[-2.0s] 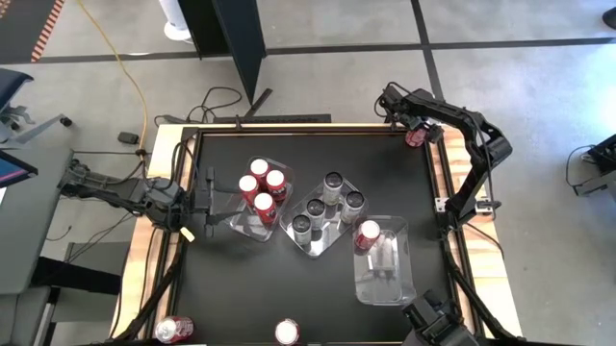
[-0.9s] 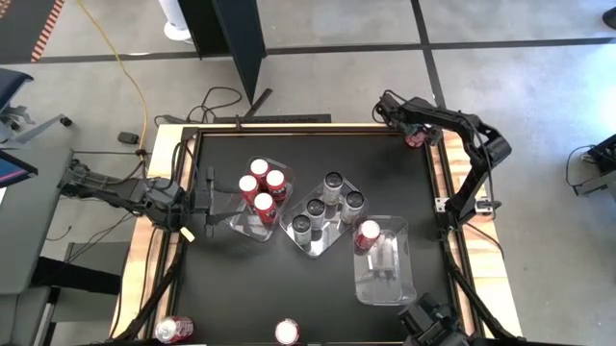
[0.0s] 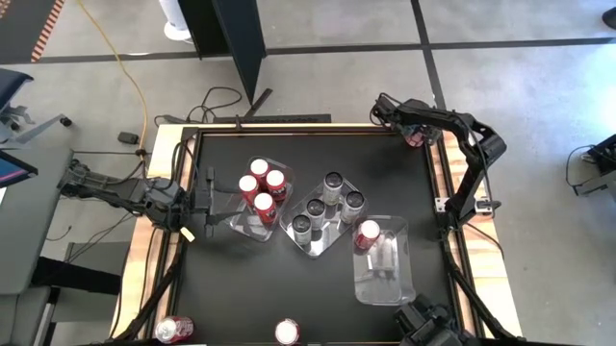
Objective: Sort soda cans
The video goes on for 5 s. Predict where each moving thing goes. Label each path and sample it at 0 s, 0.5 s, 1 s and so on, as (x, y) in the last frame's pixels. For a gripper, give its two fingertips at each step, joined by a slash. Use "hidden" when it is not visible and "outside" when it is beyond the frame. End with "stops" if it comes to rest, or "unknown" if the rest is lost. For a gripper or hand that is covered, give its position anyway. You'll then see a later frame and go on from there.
dark red soda can: (419, 131) (419, 132) (419, 136) (418, 141) (416, 145) (414, 145) (412, 146) (406, 152) (396, 170) (396, 207) (394, 233)
left gripper: (240, 191)/(243, 211) (240, 191)/(243, 211) (240, 191)/(243, 211) (240, 191)/(243, 211) (240, 191)/(243, 211) (240, 191)/(243, 211) (240, 191)/(243, 211) (240, 191)/(243, 211) (245, 190)/(248, 208) (251, 190)/(253, 207) (253, 191)/(255, 208)
right gripper: (407, 131)/(428, 138) (407, 132)/(428, 140) (407, 135)/(428, 143) (406, 140)/(427, 148) (405, 143)/(426, 151) (403, 143)/(424, 150) (401, 144)/(421, 148) (395, 152)/(417, 153) (385, 175)/(406, 169) (386, 214)/(405, 203) (384, 239)/(404, 229)

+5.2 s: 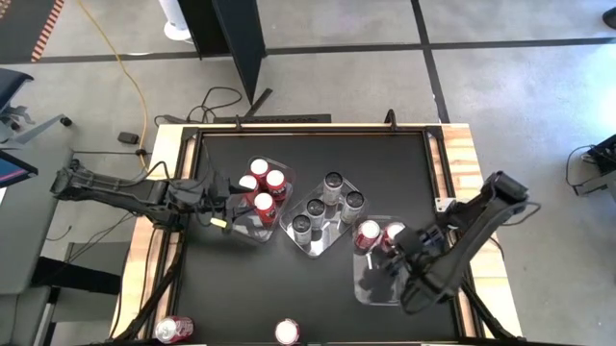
left gripper: (253, 191)/(255, 208) (253, 191)/(255, 208) (253, 191)/(255, 208) (253, 191)/(255, 208) (253, 191)/(255, 208) (253, 191)/(255, 208) (254, 201)/(255, 218) (255, 208)/(254, 226) (254, 212)/(252, 229) stops
right gripper: (380, 243)/(401, 234) (378, 241)/(400, 235) (377, 242)/(402, 238) (375, 243)/(405, 238) (376, 247)/(405, 235) (378, 251)/(403, 230) (386, 257)/(395, 221) (351, 308)/(335, 272) (300, 337)/(295, 304) (293, 340)/(288, 309) (287, 344)/(280, 313)

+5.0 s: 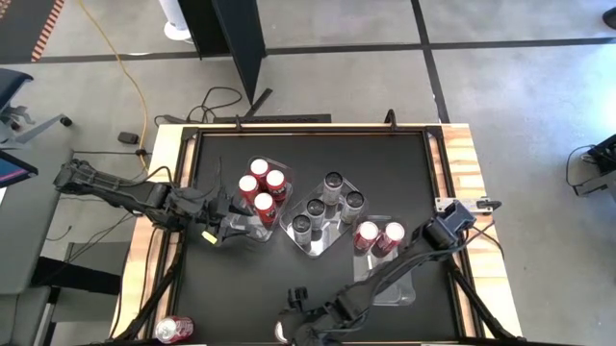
dark red soda can: (287, 333) (286, 332) (286, 332) (285, 327) (295, 309) (320, 290) (339, 286) (354, 281) (361, 272) (367, 264) (368, 256)
right gripper: (287, 344)/(280, 313) (287, 343)/(281, 316) (287, 342)/(283, 319) (286, 337)/(282, 315) (296, 320)/(294, 298) (318, 301)/(322, 279) (333, 296)/(343, 276) (347, 289)/(362, 273) (352, 280)/(370, 266) (357, 270)/(377, 260) (357, 261)/(378, 253)

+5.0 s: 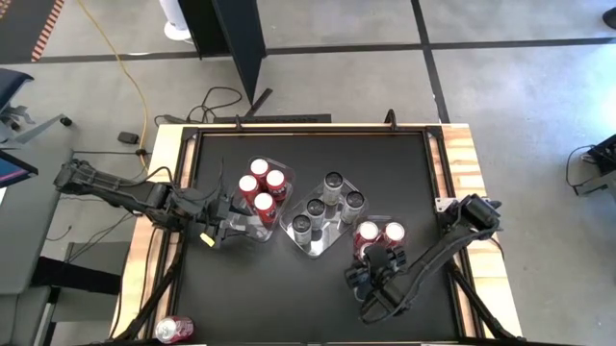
left gripper: (252, 215)/(249, 233) (252, 215)/(249, 233) (252, 215)/(249, 233) (252, 215)/(249, 233) (252, 218)/(248, 235) (245, 237)/(233, 255) (216, 279)/(200, 294) (203, 281)/(185, 298) (190, 282)/(170, 303) (187, 289)/(169, 308) (187, 301)/(167, 316)
right gripper: (357, 261)/(378, 253) (354, 260)/(376, 253) (351, 263)/(378, 255) (349, 266)/(382, 253) (349, 268)/(383, 252) (348, 269)/(381, 246) (335, 260)/(361, 238) (305, 285)/(315, 255) (275, 310)/(268, 272) (255, 324)/(240, 287) (251, 323)/(238, 287)

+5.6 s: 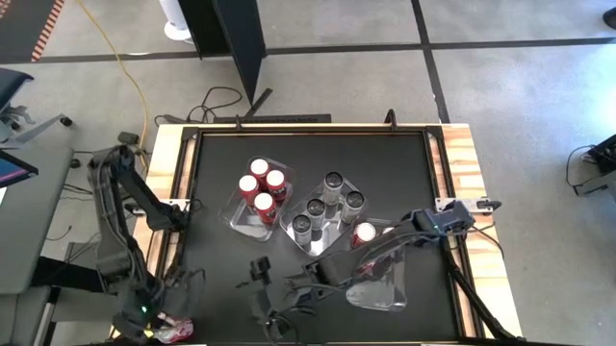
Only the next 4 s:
left gripper: (186, 314)/(164, 325) (185, 318)/(163, 332) (184, 317)/(163, 334) (184, 318)/(166, 337) (184, 320)/(168, 339) stops
right gripper: (247, 322)/(236, 286) (249, 312)/(239, 276) (248, 304)/(240, 270) (246, 296)/(239, 264) stops

